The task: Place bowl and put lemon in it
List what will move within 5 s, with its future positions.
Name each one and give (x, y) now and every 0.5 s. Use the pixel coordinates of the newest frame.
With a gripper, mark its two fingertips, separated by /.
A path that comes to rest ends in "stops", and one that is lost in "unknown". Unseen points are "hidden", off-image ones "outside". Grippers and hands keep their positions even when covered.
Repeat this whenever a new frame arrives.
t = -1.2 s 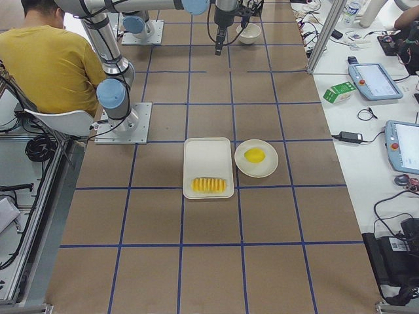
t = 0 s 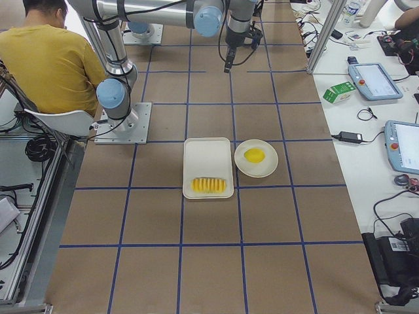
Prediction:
small white bowl: (249, 33) (249, 33) (249, 33) (250, 38) hidden hidden hidden hidden hidden (234, 63) (234, 63)
yellow lemon: (255, 156) (255, 156) (255, 156) (255, 156) (252, 142) (248, 123) (244, 104) (241, 86) (238, 68) (236, 54) (236, 58)
left gripper (near arm): (227, 73)/(228, 69) (251, 126)/(254, 121) (258, 150)/(260, 144) (258, 158)/(260, 151) (255, 146)/(256, 139) (251, 127)/(252, 121) (246, 109)/(248, 102) (242, 90)/(244, 84) (239, 72)/(240, 67) (236, 59)/(237, 54) (235, 61)/(237, 56)
right gripper (far arm): (249, 30)/(250, 27) (251, 32)/(251, 29) (250, 31)/(250, 29) (248, 35)/(249, 33) (245, 38)/(246, 36) (241, 41)/(242, 39) (238, 44)/(238, 42) (236, 48)/(236, 45) (235, 52)/(235, 50) (234, 54)/(235, 52) (236, 49)/(236, 46)

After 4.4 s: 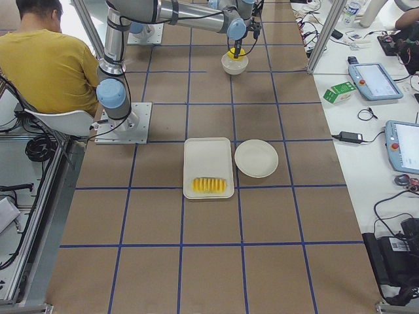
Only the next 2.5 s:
yellow lemon: (236, 54) (236, 57) (235, 61) (234, 64) stops
right gripper (far arm): (234, 56)/(234, 53) (235, 50)/(236, 48) (237, 45)/(237, 42) (238, 39)/(239, 37) (238, 37)/(239, 34) (238, 34)/(239, 31)

